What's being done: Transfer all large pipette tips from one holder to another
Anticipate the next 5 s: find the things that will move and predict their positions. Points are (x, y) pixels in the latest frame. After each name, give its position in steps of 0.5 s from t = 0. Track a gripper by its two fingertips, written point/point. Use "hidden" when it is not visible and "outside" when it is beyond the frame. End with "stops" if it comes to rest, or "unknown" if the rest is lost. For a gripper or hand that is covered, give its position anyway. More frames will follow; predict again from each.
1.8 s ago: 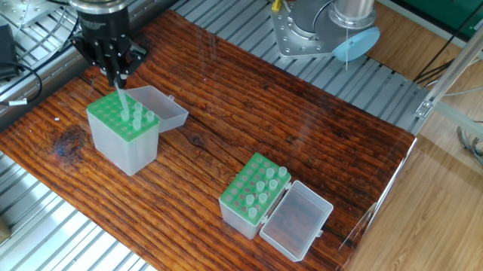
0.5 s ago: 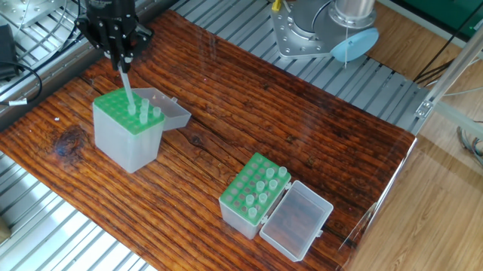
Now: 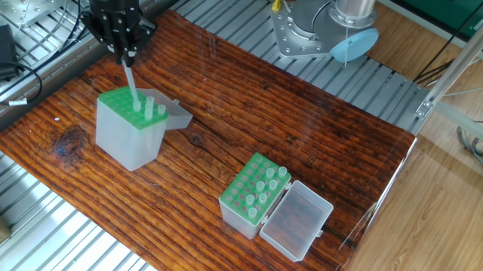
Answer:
clear large pipette tip: (134, 87) (139, 80) (149, 72) (160, 60) (172, 59) (184, 69) (190, 83) (192, 91) (198, 97) (213, 107) (224, 116)
gripper: (129, 63)/(128, 63) (136, 54)/(136, 54) (145, 46)/(145, 46) (155, 37)/(155, 37) (170, 34)/(170, 34) (181, 47)/(181, 47) (185, 58)/(185, 58) (186, 65)/(186, 65) (201, 74)/(200, 74) (223, 85)/(223, 85) (220, 93)/(220, 93)

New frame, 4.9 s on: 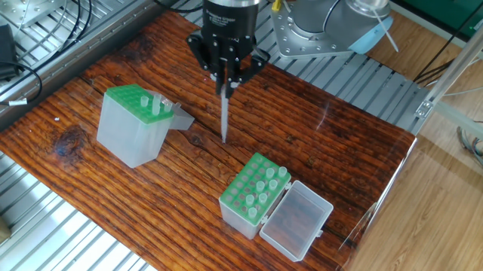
clear large pipette tip: (224, 114) (222, 120) (245, 124) (266, 126) (271, 129) (275, 133) (275, 135) (274, 138) (273, 140) (271, 142) (269, 145)
gripper: (226, 91)/(225, 91) (219, 98)/(218, 98) (244, 98)/(244, 97) (272, 103)/(271, 103) (284, 109)/(284, 109) (285, 112)/(284, 112) (283, 114)/(283, 114) (283, 117)/(282, 116) (282, 118)/(281, 118) (280, 121)/(280, 121) (278, 124)/(277, 124)

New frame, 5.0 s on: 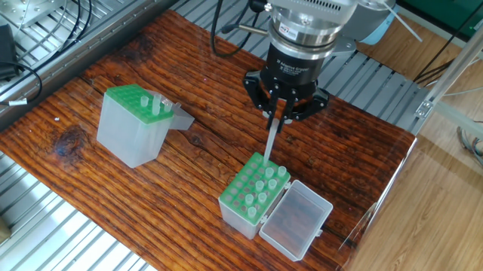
clear large pipette tip: (269, 145) (272, 147) (273, 148) (267, 173) (266, 178) stops
gripper: (278, 124)/(277, 124) (282, 129)/(277, 127) (286, 130)/(276, 127) (292, 131)/(274, 126) (292, 134)/(272, 129) (265, 126)/(246, 122) (206, 114)/(188, 111) (170, 109)/(153, 106) (168, 109)/(148, 106) (165, 109)/(148, 103) (165, 103)/(148, 98)

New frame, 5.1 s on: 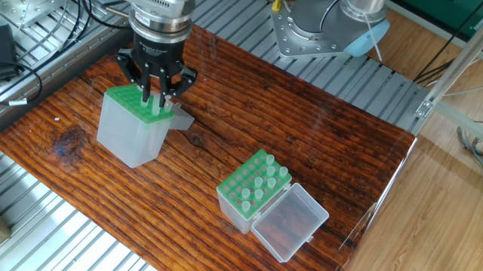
gripper: (165, 103)/(148, 97) (162, 106)/(147, 101) (162, 110)/(147, 105) (161, 111)/(146, 106) (165, 110)/(150, 105) (166, 111)/(152, 106) (165, 113)/(152, 109) (164, 114)/(153, 110) (161, 113)/(154, 111) (158, 111)/(156, 110) (158, 108)/(157, 107)

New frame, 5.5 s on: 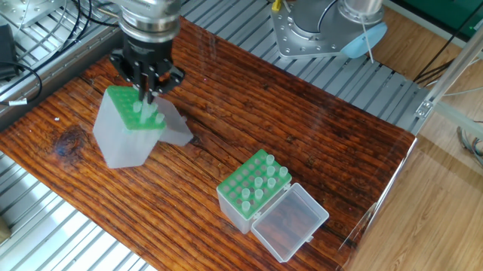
clear large pipette tip: (143, 117) (128, 104) (125, 96) (142, 92) (169, 106) (199, 126) (217, 124) (231, 124) (249, 136) (259, 141) (266, 144)
green-topped tip holder with lid: (137, 126) (132, 130) (131, 135) stops
gripper: (149, 99)/(148, 98) (133, 85)/(133, 85) (128, 72)/(127, 72) (142, 62)/(142, 62) (173, 72)/(172, 72) (213, 93)/(212, 93) (246, 98)/(245, 97) (236, 90)/(235, 90) (254, 99)/(253, 99) (275, 112)/(274, 112) (281, 118)/(280, 118)

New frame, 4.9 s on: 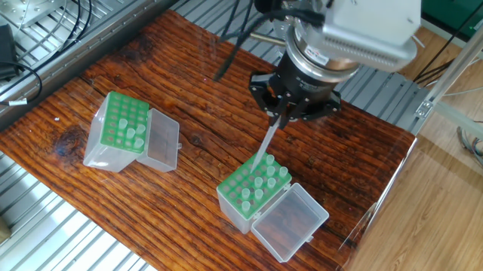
clear large pipette tip: (265, 144) (269, 147) (270, 147) (268, 146) (265, 145) (269, 144) (268, 147) (267, 149) (266, 150) (265, 151) (263, 154)
gripper: (280, 117)/(279, 117) (283, 120)/(282, 120) (285, 120)/(284, 120) (281, 122)/(280, 121) (277, 119)/(276, 119) (282, 117)/(281, 117) (281, 119)/(280, 119) (279, 122)/(278, 122) (278, 122)/(278, 122) (277, 124)/(276, 124) (275, 126)/(275, 126)

